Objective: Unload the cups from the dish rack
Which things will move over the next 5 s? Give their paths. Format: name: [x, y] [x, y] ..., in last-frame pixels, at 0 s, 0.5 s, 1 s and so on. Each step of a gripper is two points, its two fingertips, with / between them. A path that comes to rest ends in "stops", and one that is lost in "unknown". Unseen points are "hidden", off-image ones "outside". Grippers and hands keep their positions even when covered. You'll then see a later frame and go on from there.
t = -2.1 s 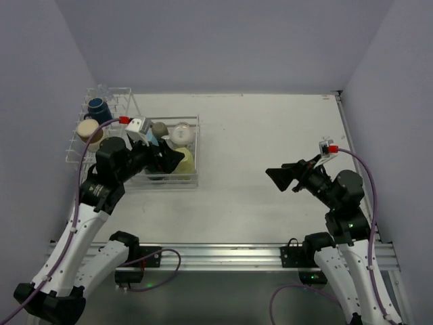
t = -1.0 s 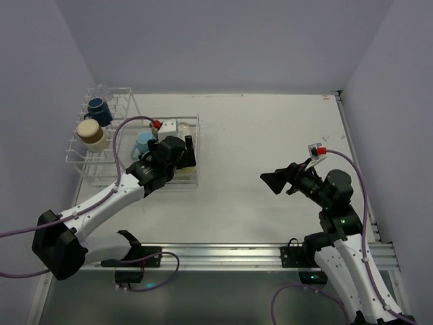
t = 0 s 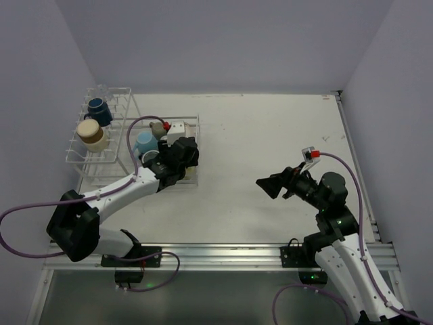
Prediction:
pale yellow mug: [183, 162] [182, 159] [182, 154] [193, 152] [208, 152] [223, 152] [237, 147] [253, 131] stops
robot's left gripper: [172, 156]/[190, 154] [168, 153]/[187, 151] [165, 142]/[186, 139] [184, 137]/[201, 135] [205, 143]/[216, 141] [208, 144]/[220, 143] [172, 143]/[195, 145] [164, 156]/[189, 162] [164, 158]/[188, 165] [162, 155]/[188, 160] [168, 141]/[194, 137]
robot's right gripper: [257, 180]/[269, 176] [249, 176]/[258, 173] [233, 168]/[241, 168] [230, 161]/[235, 163] [224, 161]/[225, 161] [221, 155]/[220, 154] [228, 152]/[230, 152] [246, 126]/[249, 125] [245, 132]/[247, 132] [243, 134]/[250, 132] [238, 122]/[260, 117]

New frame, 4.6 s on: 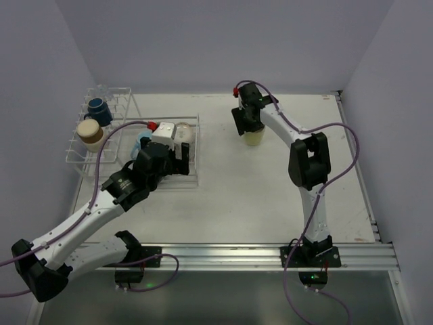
floral mug with orange interior: [181, 137] [181, 137] [181, 137] [181, 137] [181, 137] [181, 138] hidden [206, 137] [217, 143] [231, 150] [236, 161]
robot's left gripper: [163, 153]/[188, 157] [169, 138]/[193, 132] [170, 139]/[191, 127] [170, 139]/[190, 127] [168, 139]/[188, 129] [166, 142]/[187, 133] [162, 130]/[185, 122] [180, 124]/[202, 117] [201, 143]/[216, 137] [219, 144]/[227, 139] [213, 150]/[224, 150]
robot's right gripper: [241, 133]/[252, 130] [239, 125]/[261, 120] [237, 140]/[256, 135] [230, 141]/[249, 135] [229, 142]/[247, 135] [230, 141]/[246, 132] [218, 146]/[229, 144] [220, 153]/[227, 155] [220, 165]/[224, 162] [229, 164]/[229, 162] [233, 165]/[233, 164]

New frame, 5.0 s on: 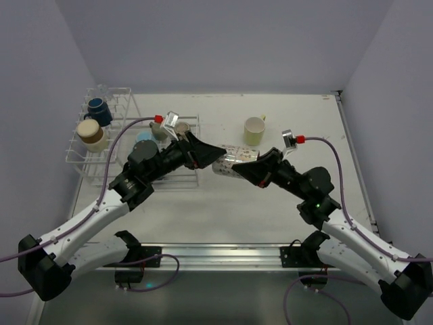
floral mug with orange interior: [235, 161] [241, 162] [275, 136] [287, 130] stops
dark grey-green mug: [155, 166] [155, 166] hidden hidden hidden [155, 166] hidden hidden hidden hidden [177, 156]
robot's left gripper: [214, 151]/[225, 151] [189, 138]/[207, 144] [162, 159]/[185, 165] [159, 164]/[183, 170] [155, 163]/[179, 168] [142, 166]/[168, 164] [139, 170]/[161, 158] [141, 170]/[162, 158] [139, 166]/[160, 155] [143, 165]/[162, 155] [158, 149]/[177, 141]
robot's right gripper: [233, 166]/[233, 165] [237, 159]/[239, 158] [285, 113]/[288, 113] [276, 125]/[278, 126] [273, 128]/[278, 129] [271, 113]/[293, 118] [262, 129]/[281, 132] [250, 133]/[267, 132] [245, 137]/[261, 135] [245, 138]/[260, 134] [224, 161]/[233, 158]

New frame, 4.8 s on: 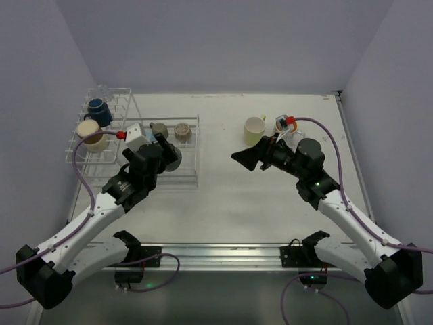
dark grey-green mug: [168, 157] [195, 152] [210, 151] [229, 150] [273, 150] [321, 142] [322, 138] stops
robot's left gripper: [151, 155]/[171, 146] [182, 149]/[196, 144] [198, 148]/[206, 144] [188, 140]/[202, 138] [159, 159]/[181, 162] [159, 161]/[181, 167] [160, 161]/[182, 166] [157, 162]/[180, 166] [156, 163]/[180, 164] [150, 155]/[173, 146] [148, 156]/[167, 143]
robot's right gripper: [233, 154]/[244, 151] [211, 164]/[217, 160] [206, 158]/[207, 156] [210, 158]/[210, 157] [270, 151]/[272, 151] [316, 137]/[317, 138] [311, 135]/[313, 136] [309, 130]/[316, 134] [303, 116]/[316, 127] [262, 143]/[273, 147] [255, 147]/[264, 148]

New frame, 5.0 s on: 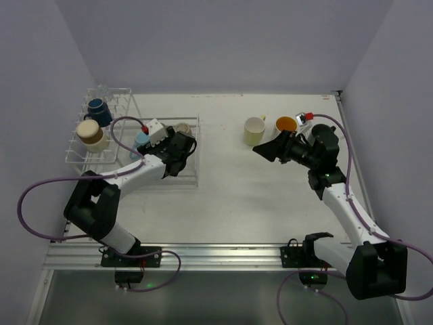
light blue mug: [147, 146] [147, 146] [146, 146] hidden hidden [173, 137] [188, 146] [203, 151] [206, 151] [219, 151] [223, 119]
robot's left gripper: [147, 156]/[166, 143] [139, 155]/[156, 141] [134, 150]/[151, 136] [135, 148]/[149, 137] [144, 155]/[162, 145] [150, 142]/[167, 131] [180, 144]/[192, 137] [197, 148]/[205, 144] [198, 150]/[206, 147] [153, 141]/[173, 141] [148, 155]/[173, 156]
robot's right gripper: [254, 148]/[263, 148] [246, 155]/[254, 153] [240, 162]/[248, 157] [239, 163]/[247, 157] [235, 164]/[243, 158] [224, 162]/[230, 159] [217, 156]/[222, 155] [204, 161]/[206, 160] [204, 157]/[204, 157] [214, 153]/[215, 152] [215, 120]/[216, 120]

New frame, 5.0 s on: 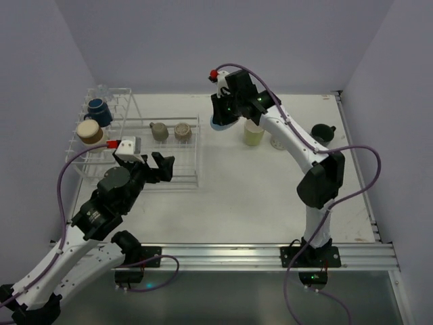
light blue mug: [223, 118] [219, 133] stops
small speckled beige cup: [183, 131] [183, 131] [183, 131] [183, 131] [183, 131] [183, 131] [183, 131] [182, 132] [178, 140] [176, 144] [176, 137]
robot's left gripper: [149, 156]/[174, 157] [148, 155]/[173, 156] [151, 155]/[175, 157] [160, 150]/[182, 148] [167, 134]/[186, 129] [171, 124]/[186, 119] [171, 128]/[187, 122] [173, 128]/[186, 123] [166, 137]/[182, 131] [166, 144]/[181, 140] [164, 133]/[179, 126]
robot's right gripper: [215, 121]/[216, 120] [213, 135]/[214, 135] [209, 142]/[221, 135] [213, 124]/[227, 116] [231, 160]/[244, 153] [230, 160]/[242, 152] [226, 164]/[237, 155] [224, 166]/[235, 157] [222, 168]/[233, 159] [221, 169]/[231, 160] [213, 167]/[221, 162]

